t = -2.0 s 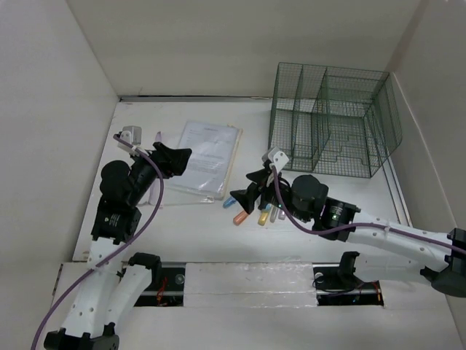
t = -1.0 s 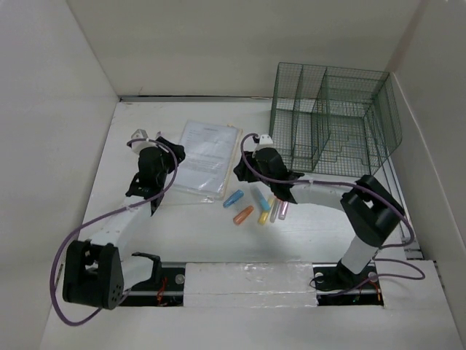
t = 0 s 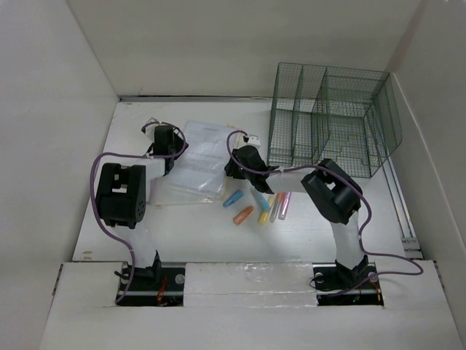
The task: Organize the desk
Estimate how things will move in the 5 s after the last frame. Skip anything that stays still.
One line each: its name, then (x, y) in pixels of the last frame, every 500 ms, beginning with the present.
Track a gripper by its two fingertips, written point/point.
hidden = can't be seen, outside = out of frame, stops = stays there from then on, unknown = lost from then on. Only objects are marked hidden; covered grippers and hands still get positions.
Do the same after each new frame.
yellow-zip document pouch: (203, 160) (203, 159) (208, 155) (208, 155) (208, 154) (209, 151) (212, 150) (217, 149) (216, 148) (220, 135) (273, 87)
robot's left gripper: (179, 148)/(185, 142) (185, 149)/(190, 145) (212, 164)/(220, 162) (218, 175)/(229, 176) (212, 171)/(225, 172) (219, 171)/(221, 171) (220, 171)/(222, 171) (223, 174)/(225, 175) (223, 175)/(225, 175) (199, 155)/(218, 153) (202, 161)/(218, 160)
robot's right gripper: (226, 167)/(232, 168) (230, 167)/(230, 167) (225, 156)/(225, 156) (222, 157)/(222, 157) (221, 156)/(221, 156) (220, 154)/(220, 154) (212, 148)/(230, 148) (210, 149)/(227, 149) (217, 158)/(221, 158) (217, 148)/(217, 148) (281, 91)/(281, 91)

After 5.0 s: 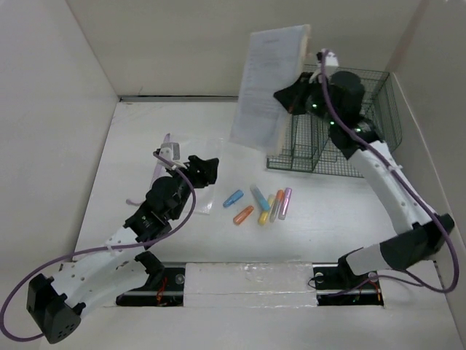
yellow-zip document pouch: (269, 89) (329, 60) (326, 63) (309, 74) (295, 88) (290, 99) (288, 102) (287, 104) (292, 104) stops
robot's left gripper: (201, 160)/(217, 158) (212, 169)/(226, 169) (217, 172)/(230, 173) (219, 173)/(232, 175) (220, 174)/(233, 176) (221, 174)/(235, 176) stops
robot's right gripper: (274, 94)/(274, 94) (331, 70)/(331, 70) (325, 69)/(325, 69) (307, 74)/(307, 74) (296, 84)/(296, 84) (290, 99)/(290, 99) (290, 104)/(290, 104) (289, 108)/(289, 108) (281, 114)/(298, 115) (281, 102)/(307, 106) (295, 75)/(322, 79)

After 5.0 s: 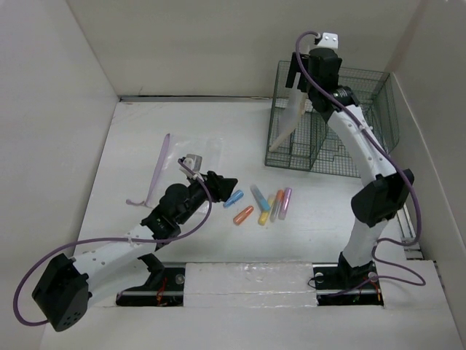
yellow-zip document pouch: (293, 104) (293, 104) (287, 96) (289, 88) (293, 94) (294, 96) stops
robot's left gripper: (223, 176)/(236, 179) (223, 178)/(236, 181) (223, 179)/(235, 182) (223, 179)/(235, 182) (223, 179)/(235, 182) (223, 179)/(235, 182) (221, 178)/(234, 181) (210, 173)/(226, 172) (192, 158)/(202, 152) (175, 161)/(183, 152) (162, 172)/(168, 161)
robot's right gripper: (294, 75)/(319, 79) (300, 90)/(302, 90) (296, 84)/(296, 84) (298, 80)/(298, 80) (299, 88)/(299, 88) (300, 91)/(300, 91) (291, 93)/(310, 94) (307, 87)/(318, 88) (230, 151)/(236, 149) (213, 173)/(224, 171) (211, 172)/(221, 171)

